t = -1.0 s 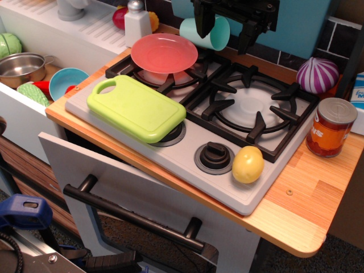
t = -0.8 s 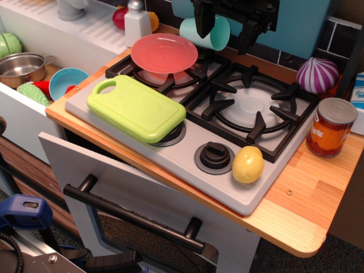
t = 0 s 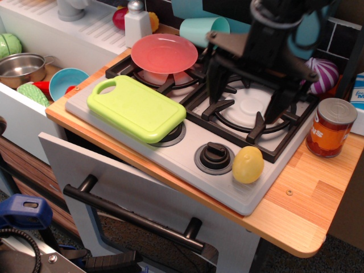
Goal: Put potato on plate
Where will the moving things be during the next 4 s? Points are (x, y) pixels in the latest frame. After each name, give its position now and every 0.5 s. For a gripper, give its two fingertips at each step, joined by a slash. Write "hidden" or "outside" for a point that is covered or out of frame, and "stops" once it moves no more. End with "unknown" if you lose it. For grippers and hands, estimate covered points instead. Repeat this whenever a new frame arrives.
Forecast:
yellow potato: (248, 165) (248, 165) (248, 165) (248, 165) (248, 165) (249, 165) (257, 163) (239, 123) (181, 60)
black robot gripper: (214, 102)/(269, 123) (235, 142)/(289, 167) (238, 155)/(289, 178) (238, 147)/(287, 170) (236, 153)/(284, 173) (223, 162)/(269, 182) (236, 170)/(273, 183) (217, 128)/(254, 142) (163, 64)/(196, 80)

